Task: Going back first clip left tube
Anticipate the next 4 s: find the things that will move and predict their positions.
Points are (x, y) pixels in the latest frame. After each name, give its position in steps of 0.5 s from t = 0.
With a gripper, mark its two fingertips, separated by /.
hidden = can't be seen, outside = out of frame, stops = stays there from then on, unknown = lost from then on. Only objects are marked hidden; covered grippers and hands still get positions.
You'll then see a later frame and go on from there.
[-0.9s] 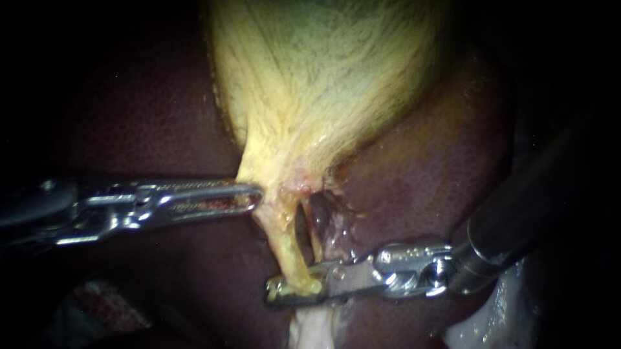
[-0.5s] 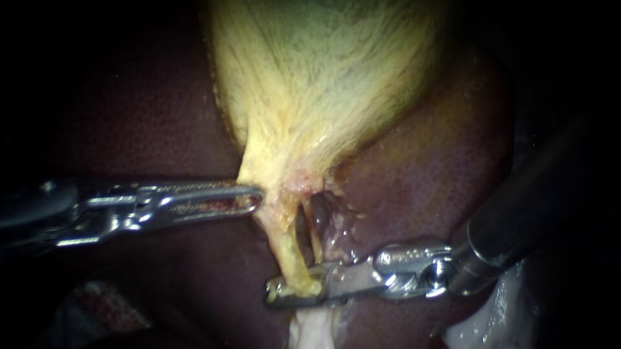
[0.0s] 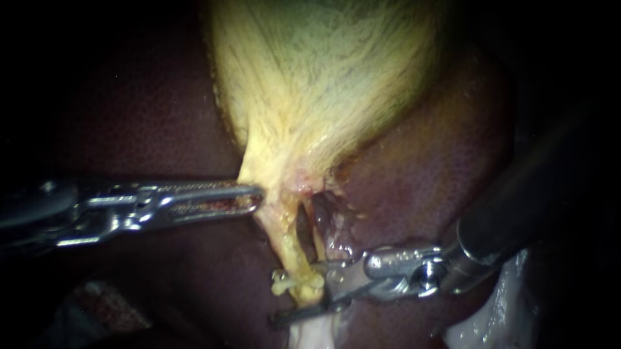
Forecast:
pale plastic surgical clip: (296, 284) (297, 270) (298, 270) (290, 278) (293, 282) (295, 278) stops
left gripper: (264, 197)/(258, 189) (264, 198)/(258, 190) (264, 198)/(258, 190) (264, 198)/(258, 190) (264, 198)/(258, 190) (263, 198)/(257, 190) (262, 196)/(256, 189) (270, 195)/(264, 187) (284, 194)/(278, 187)
right gripper: (274, 275)/(269, 321) (274, 254)/(271, 308) (276, 251)/(274, 306) (265, 261)/(264, 316) (264, 266)/(262, 320) (290, 240)/(293, 298) (332, 219)/(334, 282) (357, 208)/(359, 274) (371, 203)/(374, 271)

